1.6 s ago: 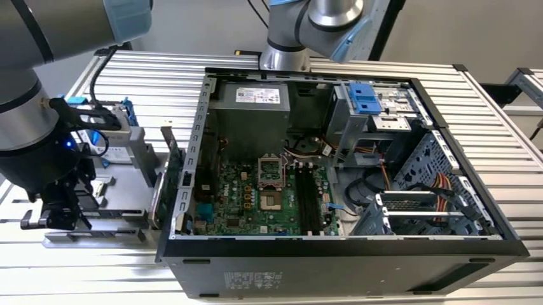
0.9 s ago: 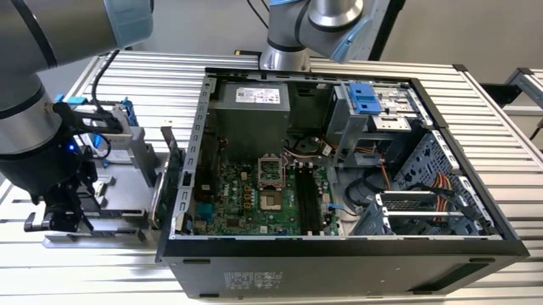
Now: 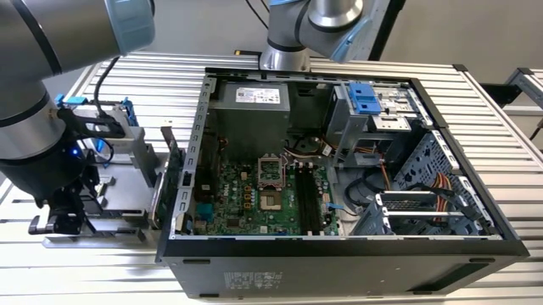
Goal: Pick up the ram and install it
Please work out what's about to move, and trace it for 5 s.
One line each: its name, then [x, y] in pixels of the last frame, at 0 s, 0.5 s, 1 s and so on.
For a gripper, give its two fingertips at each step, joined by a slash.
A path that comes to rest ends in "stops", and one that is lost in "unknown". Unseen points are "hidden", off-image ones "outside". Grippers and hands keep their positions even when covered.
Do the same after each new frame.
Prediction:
gripper: [97, 194]/[79, 244] [98, 195]/[80, 245] [98, 196]/[80, 246] [99, 198]/[82, 247] [101, 199]/[83, 249] [102, 201]/[85, 250] [103, 203]/[86, 252] stops

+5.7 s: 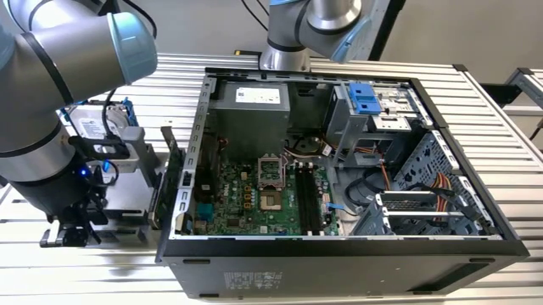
gripper: [102, 206]/[84, 255] [101, 214]/[88, 249] [97, 233]/[97, 233] [97, 233]/[97, 233] [97, 233]/[97, 233] [97, 233]/[97, 233] [97, 233]/[97, 233] [95, 232]/[95, 232] [94, 230]/[94, 230] stops

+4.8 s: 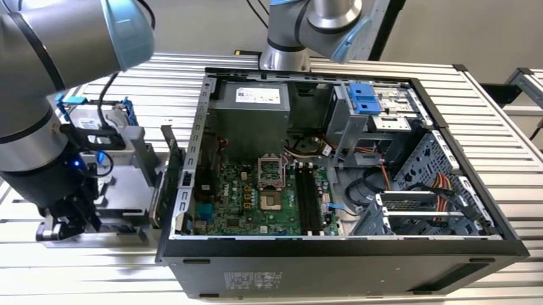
RAM stick: [87, 228] [86, 226] [84, 225] [83, 223] [81, 222] [80, 220] [78, 219] [77, 217] [75, 216] [73, 214] [72, 212]
gripper: [92, 228]/[92, 228] [91, 227]/[91, 227] [90, 226]/[90, 226] [89, 224]/[89, 224] [87, 223]/[87, 223] [86, 221]/[86, 221] [85, 220]/[85, 220] [84, 218]/[84, 218] [82, 217]/[82, 217] [80, 214]/[80, 214] [78, 212]/[78, 212]

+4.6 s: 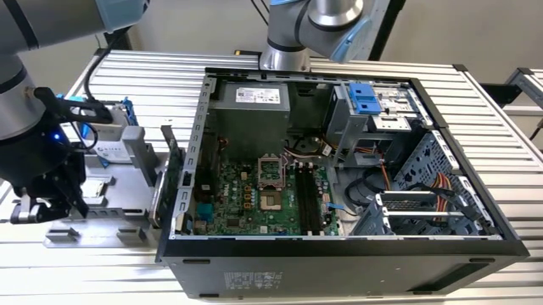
RAM stick: [73, 213] [71, 211] [70, 209] [68, 207] [66, 205] [65, 202] [63, 200] [61, 198] [60, 196] [58, 194] [56, 192]
gripper: [80, 214]/[80, 214] [78, 212]/[78, 212] [76, 209]/[76, 209] [74, 207]/[74, 207] [72, 205]/[72, 205] [70, 203]/[70, 203] [68, 201]/[68, 201] [66, 198]/[66, 198] [64, 196]/[64, 196] [62, 194]/[62, 194] [60, 192]/[60, 192]

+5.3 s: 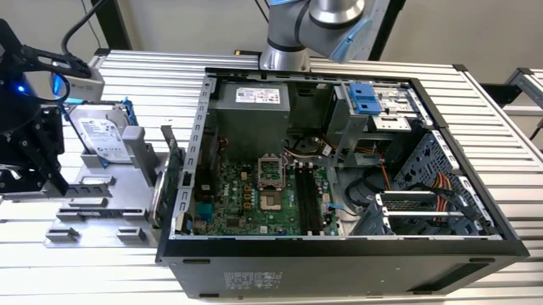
RAM stick: [55, 191] [53, 189] [52, 187] [50, 185] [49, 184] [47, 182] [45, 180] [42, 177] [40, 174] [37, 171] [35, 169]
gripper: [59, 190]/[59, 190] [57, 188]/[57, 188] [55, 186]/[55, 186] [53, 184]/[53, 184] [52, 183]/[52, 183] [50, 181]/[50, 181] [48, 179]/[48, 179] [46, 176]/[46, 176] [43, 172]/[43, 172] [40, 169]/[40, 169] [38, 167]/[38, 167]

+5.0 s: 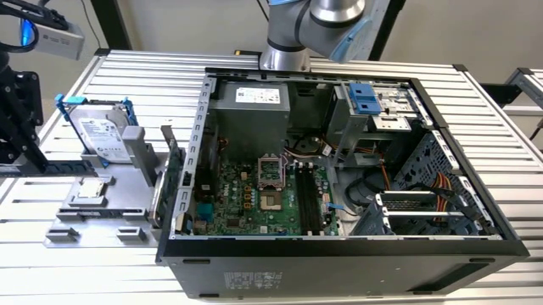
RAM stick: [35, 169] [33, 166] [31, 163] [29, 160] [26, 156] [24, 152] [23, 149] [22, 147] [27, 148] [32, 148] [37, 148]
gripper: [38, 167]/[38, 167] [36, 164]/[36, 164] [33, 161]/[33, 161] [30, 158]/[30, 158] [29, 154]/[29, 154] [26, 150]/[26, 150] [24, 146]/[24, 146] [25, 146]/[25, 146] [33, 146]/[33, 146] [42, 146]/[42, 146] [45, 146]/[45, 146]

